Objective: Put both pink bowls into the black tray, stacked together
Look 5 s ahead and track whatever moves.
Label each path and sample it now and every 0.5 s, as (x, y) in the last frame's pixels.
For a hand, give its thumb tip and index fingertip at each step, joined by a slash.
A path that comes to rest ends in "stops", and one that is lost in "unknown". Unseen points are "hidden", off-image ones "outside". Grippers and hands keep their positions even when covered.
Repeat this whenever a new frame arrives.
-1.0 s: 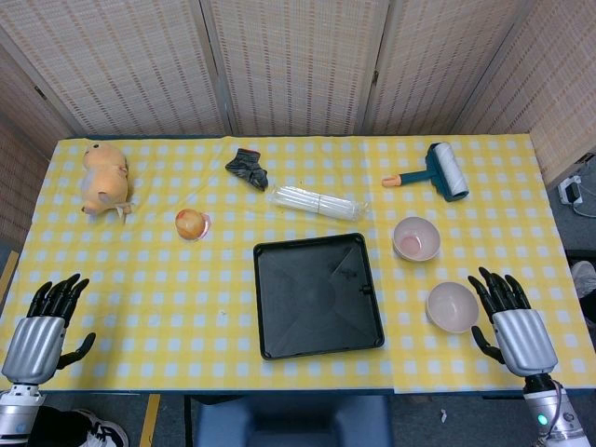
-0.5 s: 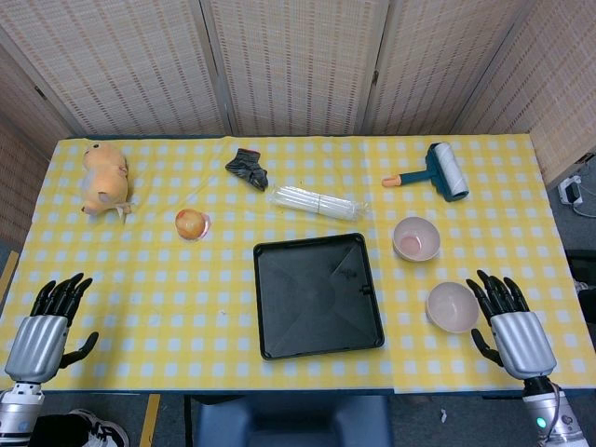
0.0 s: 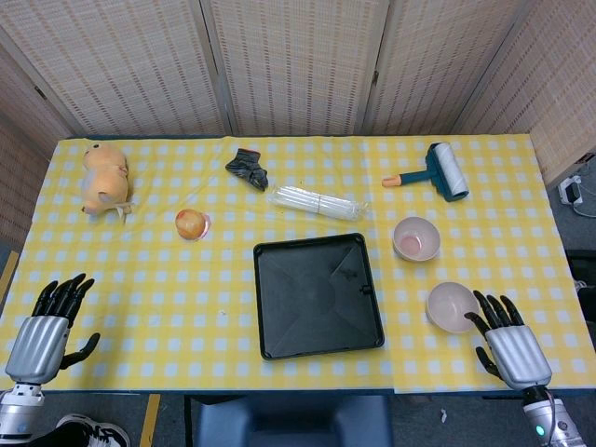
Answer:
pale pink bowl: (453, 307) (453, 307) (453, 307) (451, 306) (428, 294) (364, 287) (325, 290) stops
left robot hand: (98, 334)/(93, 279) (95, 332)/(90, 277) (93, 332)/(88, 277) (93, 332)/(88, 277) (93, 333)/(88, 278) (92, 333)/(86, 278) (87, 332)/(80, 277) stops
right robot hand: (478, 348)/(466, 315) (472, 343)/(462, 317) (464, 335)/(458, 322) (462, 333)/(461, 327) (442, 322)/(441, 316) (383, 312)/(380, 306) (346, 309)/(341, 301) (368, 305)/(354, 275) (410, 284)/(395, 253) (429, 268)/(421, 248) (422, 264)/(420, 255)

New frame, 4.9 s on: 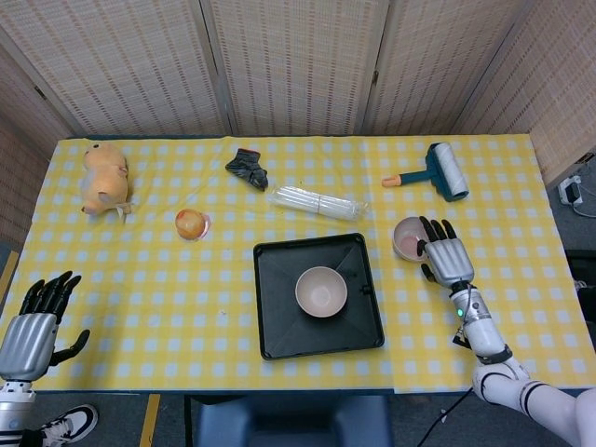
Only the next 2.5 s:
pink bowl with darker pink bottom: (415, 238) (410, 238) (381, 245) (336, 264) (321, 283) (321, 289)
right robot hand: (423, 264)/(420, 254) (419, 262)/(418, 257) (395, 270)/(393, 264) (355, 287)/(351, 283) (342, 305)/(337, 301) (348, 305)/(328, 280)

